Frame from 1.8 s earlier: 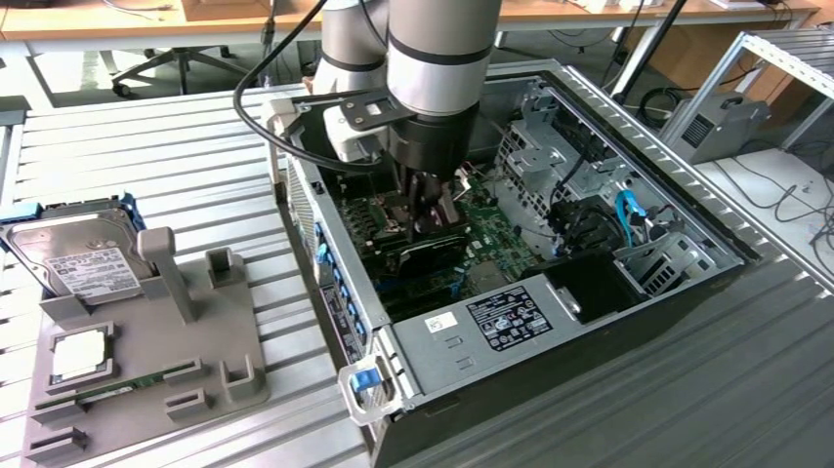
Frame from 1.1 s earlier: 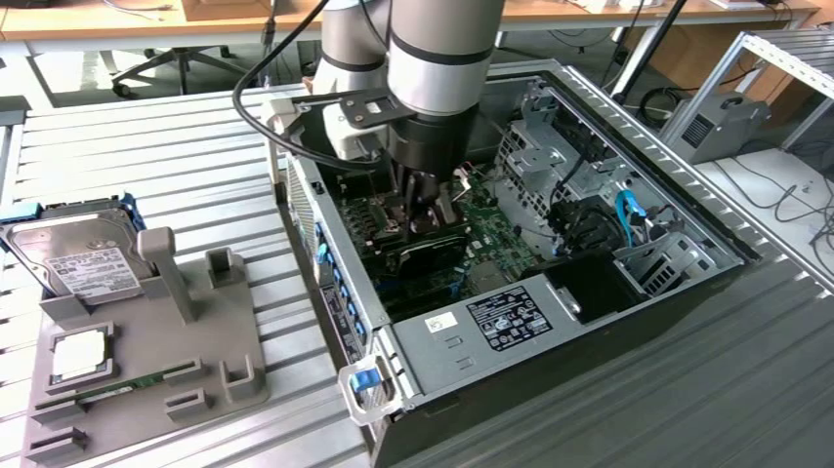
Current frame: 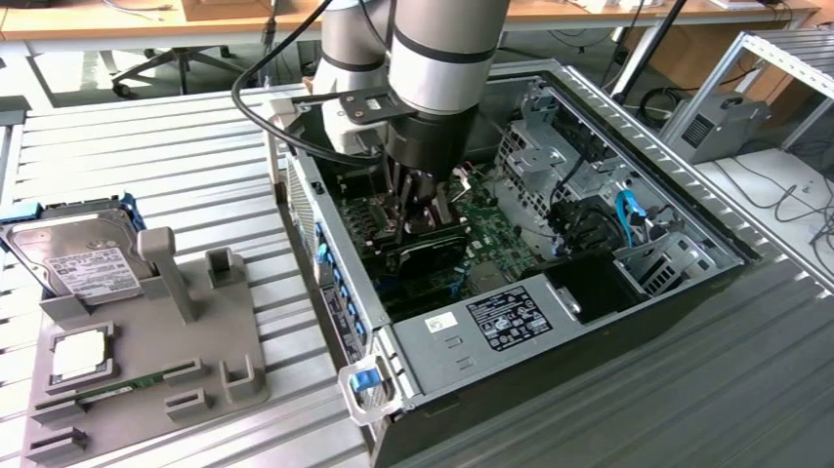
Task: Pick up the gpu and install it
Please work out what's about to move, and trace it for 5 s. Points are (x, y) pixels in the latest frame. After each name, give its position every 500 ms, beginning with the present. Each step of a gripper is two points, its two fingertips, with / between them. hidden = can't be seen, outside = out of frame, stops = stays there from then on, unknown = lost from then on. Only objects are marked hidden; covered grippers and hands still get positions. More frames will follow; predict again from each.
gripper: (407, 239)/(407, 239) (415, 237)/(416, 237) (436, 231)/(436, 232) (451, 227)/(451, 228) (452, 226)/(452, 227) (452, 225)/(452, 225) (452, 224)/(452, 224) (435, 228)/(435, 229) (421, 230)/(421, 230) (413, 229)/(413, 230) (407, 233)/(407, 234)

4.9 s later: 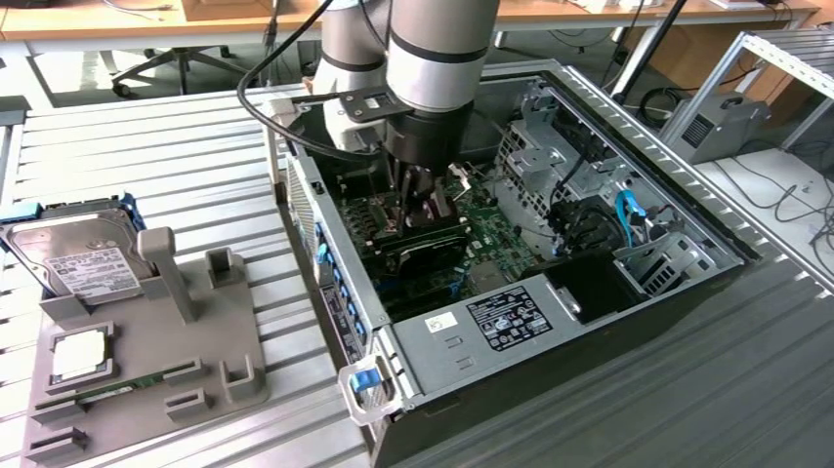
gripper: (408, 233)/(408, 233) (403, 238)/(403, 238) (402, 241)/(402, 242) (401, 245)/(401, 246) (399, 249)/(399, 249) (396, 253)/(396, 253) (393, 255)/(394, 255) (399, 243)/(399, 243) (410, 233)/(411, 234) (425, 229)/(425, 230) (433, 227)/(433, 227)

